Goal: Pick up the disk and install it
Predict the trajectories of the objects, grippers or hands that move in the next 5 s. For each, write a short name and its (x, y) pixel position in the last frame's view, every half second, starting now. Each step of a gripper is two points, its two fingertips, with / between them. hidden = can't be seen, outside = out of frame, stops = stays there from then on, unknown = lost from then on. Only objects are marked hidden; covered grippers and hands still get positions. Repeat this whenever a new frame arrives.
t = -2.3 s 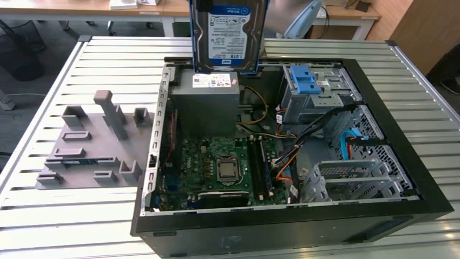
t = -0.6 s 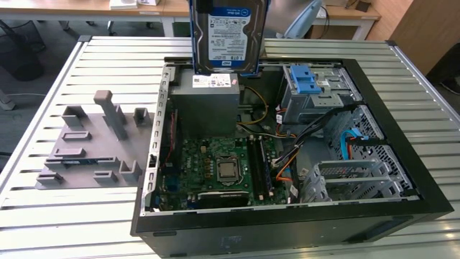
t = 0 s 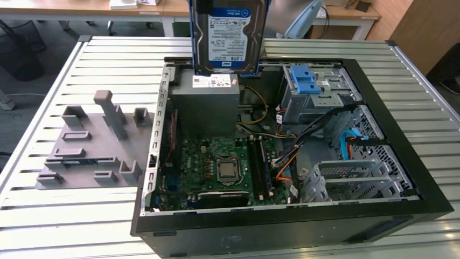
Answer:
hard drive in blue caddy: (229, 30) (229, 32) (230, 33) (230, 34) (230, 36) (231, 40) (232, 41) (234, 42) (245, 42) (254, 44) (257, 48)
gripper: (205, 4)/(205, 13) (205, 5)/(205, 15) (205, 6)/(205, 16) (205, 7)/(205, 17) (206, 9)/(205, 19) (206, 12)/(206, 22) (206, 14)/(206, 24) (209, 15)/(209, 25) (220, 15)/(221, 25) (231, 16)/(233, 26) (233, 20)/(234, 30)

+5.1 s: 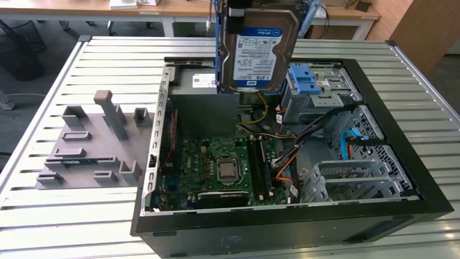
hard drive in blue caddy: (257, 49) (262, 52) (267, 55) (271, 58) (275, 61) (277, 65) (280, 68) stops
gripper: (233, 21)/(234, 32) (234, 26)/(236, 38) (240, 29)/(242, 40) (245, 31)/(247, 42) (246, 36)/(249, 48) (250, 39)/(253, 51) (253, 41)/(256, 54) stops

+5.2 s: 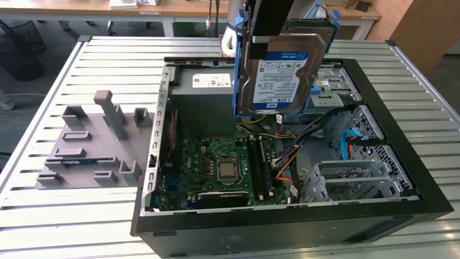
hard drive in blue caddy: (281, 71) (283, 83) (289, 90) (298, 94) (301, 101) (304, 108) (306, 113) (306, 113) (311, 113) (315, 114) (315, 114)
gripper: (253, 44)/(256, 57) (255, 53)/(258, 67) (258, 63)/(261, 78) (269, 67)/(273, 81) (272, 78)/(276, 93) (275, 84)/(279, 100) (278, 84)/(283, 101) (278, 84)/(283, 101) (283, 84)/(287, 101) (287, 85)/(292, 101) (287, 86)/(292, 102)

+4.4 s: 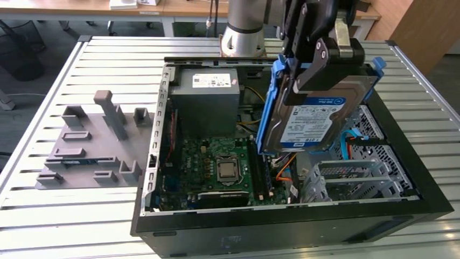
hard drive in blue caddy: (315, 114) (315, 114) (316, 115) (317, 116) (321, 117) (327, 120) (335, 124) (345, 126) (354, 126) (362, 127) (367, 128)
gripper: (287, 85)/(292, 101) (287, 86)/(292, 102) (287, 86)/(292, 102) (288, 87)/(293, 103) (294, 87)/(299, 104) (297, 93)/(303, 110) (307, 97)/(313, 114) (321, 98)/(329, 115) (331, 99)/(339, 116) (338, 99)/(346, 116) (344, 100)/(352, 117)

